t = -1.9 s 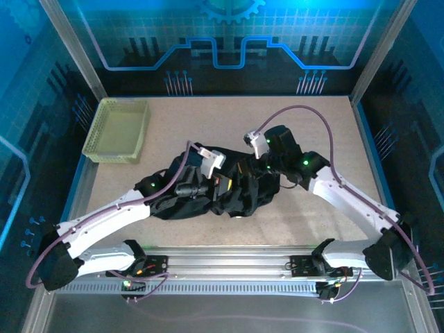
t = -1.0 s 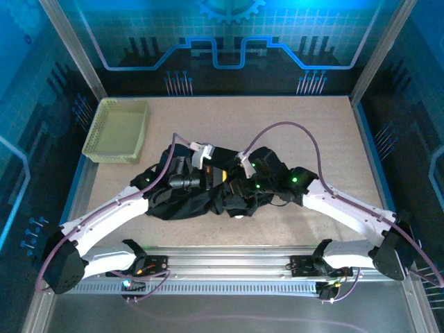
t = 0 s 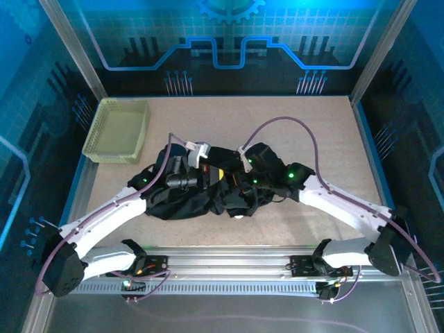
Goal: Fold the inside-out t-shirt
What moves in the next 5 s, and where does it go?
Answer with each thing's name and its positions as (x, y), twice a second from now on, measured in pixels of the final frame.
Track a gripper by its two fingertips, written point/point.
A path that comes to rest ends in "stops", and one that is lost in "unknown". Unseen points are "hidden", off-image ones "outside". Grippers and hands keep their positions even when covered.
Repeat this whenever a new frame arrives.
robot's left gripper: (222, 173)/(222, 173) (205, 169)/(216, 168) (212, 172)/(224, 176) (228, 179)/(235, 182) (234, 183)/(234, 183) (228, 177)/(234, 180) (233, 178)/(237, 179) (228, 178)/(228, 178) (228, 169)/(231, 171) (227, 176)/(239, 179) (227, 174)/(239, 177)
robot's right gripper: (237, 176)/(238, 176) (237, 170)/(238, 170) (234, 169)/(234, 168) (233, 170)/(233, 169) (238, 168)/(239, 168) (241, 168)/(241, 168) (237, 172)/(237, 171) (254, 166)/(254, 166) (259, 166)/(260, 166) (262, 178)/(262, 178) (265, 174)/(266, 174)

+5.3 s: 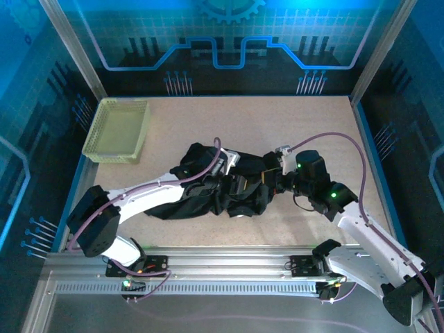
robot's left gripper: (231, 179)/(243, 183) (230, 172)/(244, 178) (239, 174)/(239, 174) (231, 171)/(231, 171) (230, 170)/(231, 170) (229, 170)/(229, 170) (227, 169)/(228, 169) (216, 169)/(219, 168) (218, 173)/(231, 176) (224, 177)/(235, 179) (232, 183)/(234, 183)
robot's right gripper: (263, 174)/(264, 174) (262, 176)/(263, 176) (260, 177)/(260, 177) (257, 155)/(265, 154) (235, 177)/(246, 172) (234, 184)/(239, 182) (237, 185)/(238, 185) (249, 184)/(249, 184) stops

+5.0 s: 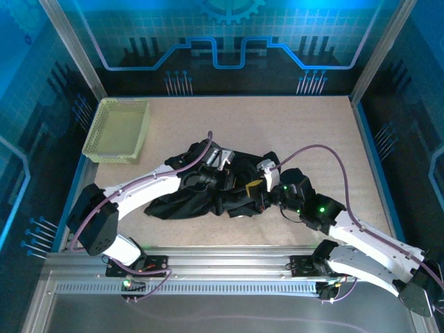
robot's left gripper: (232, 183)/(234, 183) (234, 190)/(234, 190) (231, 188)/(236, 189) (229, 188)/(238, 189) (230, 192)/(240, 195) (237, 189)/(241, 190) (236, 191)/(237, 191) (237, 188)/(237, 189) (235, 189)/(236, 189) (227, 182)/(227, 182) (218, 175)/(221, 175)
robot's right gripper: (248, 186)/(248, 186) (258, 201)/(263, 200) (250, 188)/(262, 184) (255, 189)/(256, 189) (251, 186)/(251, 186) (258, 191)/(258, 191) (259, 188)/(269, 185) (249, 190)/(259, 186) (255, 185)/(256, 185) (271, 170)/(272, 170) (268, 171)/(268, 171)

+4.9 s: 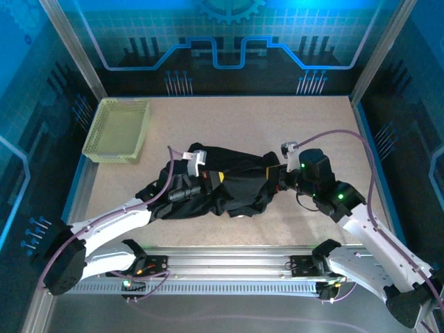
black t-shirt: (215, 183) (215, 183) (214, 183) (213, 183) (212, 182) (209, 182) (207, 181) (212, 156) (226, 187) stops
robot's left gripper: (221, 175)/(222, 175) (209, 175)/(224, 177) (218, 168)/(232, 178) (223, 166)/(224, 166) (165, 162)/(165, 162) (146, 172)/(146, 172) (143, 167)/(144, 167) (108, 129)/(108, 129) (140, 148)/(140, 148) (131, 182)/(145, 167) (150, 184)/(166, 171)
robot's right gripper: (268, 169)/(269, 169) (254, 169)/(254, 169) (230, 165)/(230, 165) (226, 165)/(236, 159) (265, 162)/(279, 162) (264, 174)/(273, 176) (272, 172)/(272, 172) (329, 129)/(329, 129) (304, 159)/(305, 159) (292, 162)/(306, 165) (278, 173)/(292, 175)

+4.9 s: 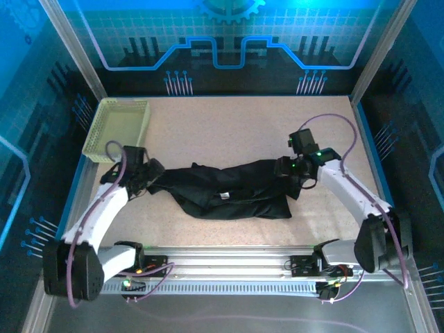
black t-shirt: (228, 189) (228, 189) (229, 186) (230, 183) (215, 167) (197, 148) (186, 139) (201, 169) (207, 181) stops
robot's left gripper: (142, 183)/(157, 169) (158, 183)/(172, 172) (162, 177)/(169, 172) (160, 164)/(161, 164) (131, 112)/(131, 111) (107, 64)/(107, 64) (123, 118)/(123, 118) (150, 207)/(155, 199) (141, 204)/(149, 195) (139, 207)/(148, 196) (143, 199)/(147, 194)
robot's right gripper: (280, 169)/(294, 171) (277, 176)/(291, 179) (278, 177)/(288, 179) (290, 166)/(290, 167) (317, 122)/(317, 123) (289, 84)/(290, 84) (277, 141)/(279, 140) (282, 197)/(294, 197) (269, 202)/(280, 202) (266, 203)/(279, 201) (285, 196)/(286, 196)

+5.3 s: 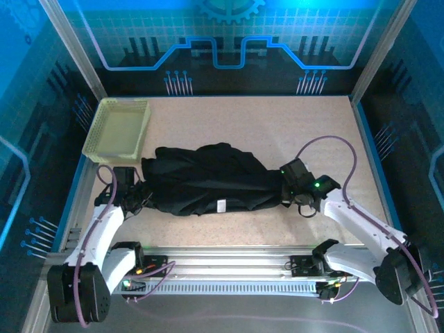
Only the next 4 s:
black t-shirt: (210, 181) (216, 171) (178, 146) (169, 141) (195, 152) (221, 163) (232, 168) stops
robot's left gripper: (146, 195)/(147, 195) (129, 150)/(129, 150) (83, 57)/(83, 56) (134, 9)/(134, 8) (270, 80)/(274, 79) (216, 111)/(238, 107) (165, 139)/(185, 131) (172, 142)/(184, 137) (171, 140)/(171, 140)
robot's right gripper: (291, 192)/(291, 192) (301, 168)/(302, 168) (272, 165)/(272, 165) (218, 194)/(218, 193) (274, 208)/(282, 209) (279, 176)/(293, 180) (262, 147)/(274, 149) (266, 152)/(275, 154) (281, 152)/(281, 152)

